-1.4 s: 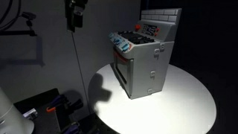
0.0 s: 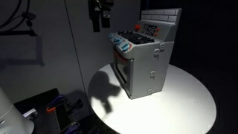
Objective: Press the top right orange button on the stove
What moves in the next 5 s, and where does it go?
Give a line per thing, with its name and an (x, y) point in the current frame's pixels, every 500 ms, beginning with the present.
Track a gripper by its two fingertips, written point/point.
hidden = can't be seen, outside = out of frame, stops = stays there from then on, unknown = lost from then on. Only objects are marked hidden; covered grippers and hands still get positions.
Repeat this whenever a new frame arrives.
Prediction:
black robot gripper: (97, 32)/(106, 28) (110, 30)/(119, 27) (112, 30)/(121, 27) (116, 30)/(126, 27) (125, 30)/(136, 29) (134, 31)/(145, 31) (143, 31)/(153, 32) (148, 30)/(158, 32) (151, 30)/(160, 32) (152, 30)/(161, 32) (153, 30)/(162, 33)

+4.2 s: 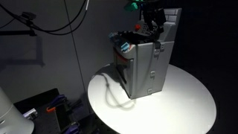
black robot gripper: (151, 30)/(161, 32) (152, 30)/(162, 33) (154, 30)/(163, 33) (154, 30)/(164, 33) (155, 30)/(165, 32) (156, 30)/(165, 32) (156, 31)/(165, 32) (157, 31)/(166, 33) (157, 31)/(167, 33) (154, 29)/(163, 31) (140, 22)/(149, 23)

